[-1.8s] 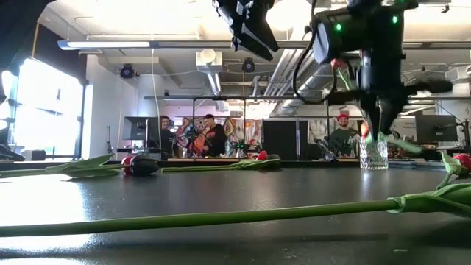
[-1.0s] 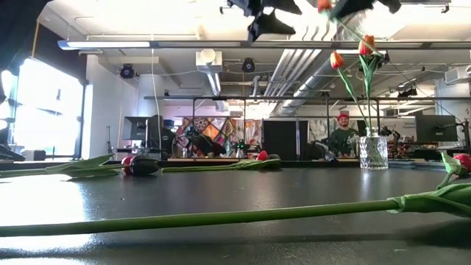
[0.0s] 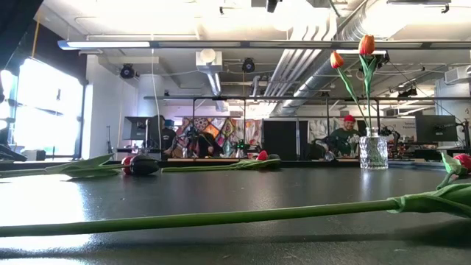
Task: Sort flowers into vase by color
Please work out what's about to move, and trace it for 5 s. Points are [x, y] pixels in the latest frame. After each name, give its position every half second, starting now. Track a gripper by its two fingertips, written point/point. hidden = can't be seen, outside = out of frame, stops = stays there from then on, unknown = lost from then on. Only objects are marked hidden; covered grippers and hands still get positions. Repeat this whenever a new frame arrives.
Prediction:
orange tulip: [333, 7] [320, 6] [307, 6] [296, 6] [303, 5] hidden hidden [372, 69] [373, 69] [374, 71] [374, 87]
left gripper: outside outside outside outside [286, 15]/[292, 6] [280, 24]/[285, 13] [273, 34]/[279, 21] [268, 39]/[275, 28] [266, 42]/[273, 32] stops
right gripper: outside outside outside outside outside outside outside [367, 49]/[372, 50] [369, 49]/[374, 50] [372, 52]/[376, 53] [368, 65]/[375, 67]

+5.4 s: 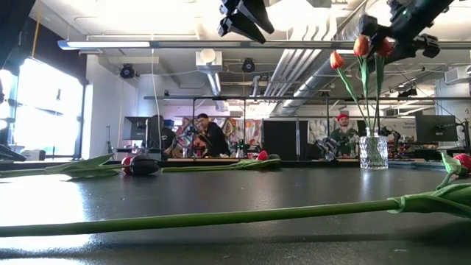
red tulip: [454, 172] [454, 172] [454, 172] [454, 172] [454, 172] [454, 172] [454, 172] [449, 173] [442, 175] [436, 175] [430, 174]
left gripper: [266, 42]/[274, 32] [261, 26]/[267, 13] [261, 19]/[269, 8] outside outside outside [265, 13]/[259, 7] [246, 20]/[242, 12] [222, 29]/[221, 17] [208, 34]/[208, 20] [208, 34]/[209, 20]
right gripper: [365, 57]/[384, 63] [366, 18]/[378, 32] outside outside outside outside [419, 118]/[437, 115] [423, 134]/[442, 132] [428, 154]/[447, 153] [427, 168]/[445, 168] [418, 172]/[431, 172]

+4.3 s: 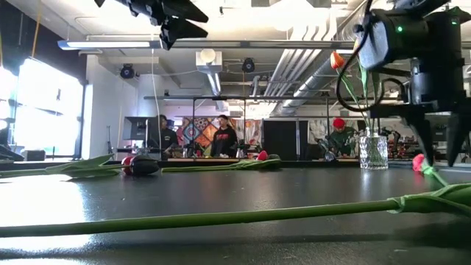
red tulip: [438, 176] [432, 175] [426, 174] [391, 138] [344, 85] hidden hidden hidden hidden hidden hidden
left gripper: [208, 35]/[208, 20] [208, 34]/[209, 20] [208, 34]/[209, 20] [208, 34]/[209, 20] [208, 36]/[211, 22] [220, 27]/[223, 17] [242, 11]/[239, 7] [250, 16]/[247, 13] [258, 21]/[255, 18] stops
right gripper: [431, 166]/[450, 166] [421, 170]/[436, 170] [412, 174]/[422, 174] [386, 142]/[392, 141] [354, 89]/[359, 88] outside outside outside outside outside outside

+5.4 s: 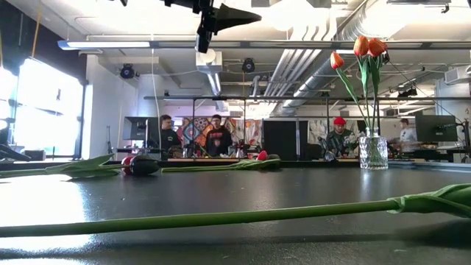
red tulip: [225, 166] [225, 166] [225, 166] [225, 166] [225, 166] [226, 166] [227, 164] [233, 153] [234, 49] hidden hidden
left gripper: [262, 18]/[259, 16] [261, 21]/[258, 18] [238, 61]/[242, 56] [215, 102]/[227, 94] [213, 128]/[223, 121] [216, 149]/[222, 146] [218, 164]/[221, 163] [219, 152]/[222, 151] [251, 35]/[250, 33] outside outside

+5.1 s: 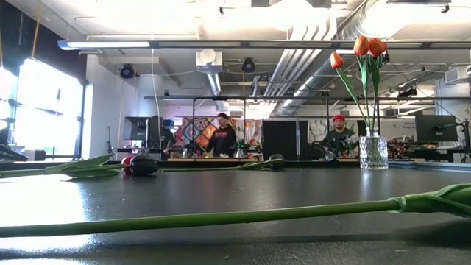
left gripper: outside outside outside outside outside outside outside outside outside [212, 72]/[218, 65] [149, 115]/[155, 112]

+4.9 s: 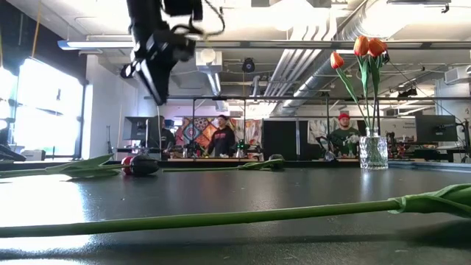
red tulip: [78, 167] [78, 167] [78, 167] [78, 167] [80, 167] [97, 155] [146, 97] [181, 53] hidden hidden hidden
left gripper: [160, 105]/[166, 102] [104, 153]/[110, 148] [80, 170]/[86, 167] [110, 157]/[119, 156] [118, 170]/[123, 168] [137, 157]/[141, 155] [183, 72]/[186, 70] [216, 7]/[219, 4] outside outside outside

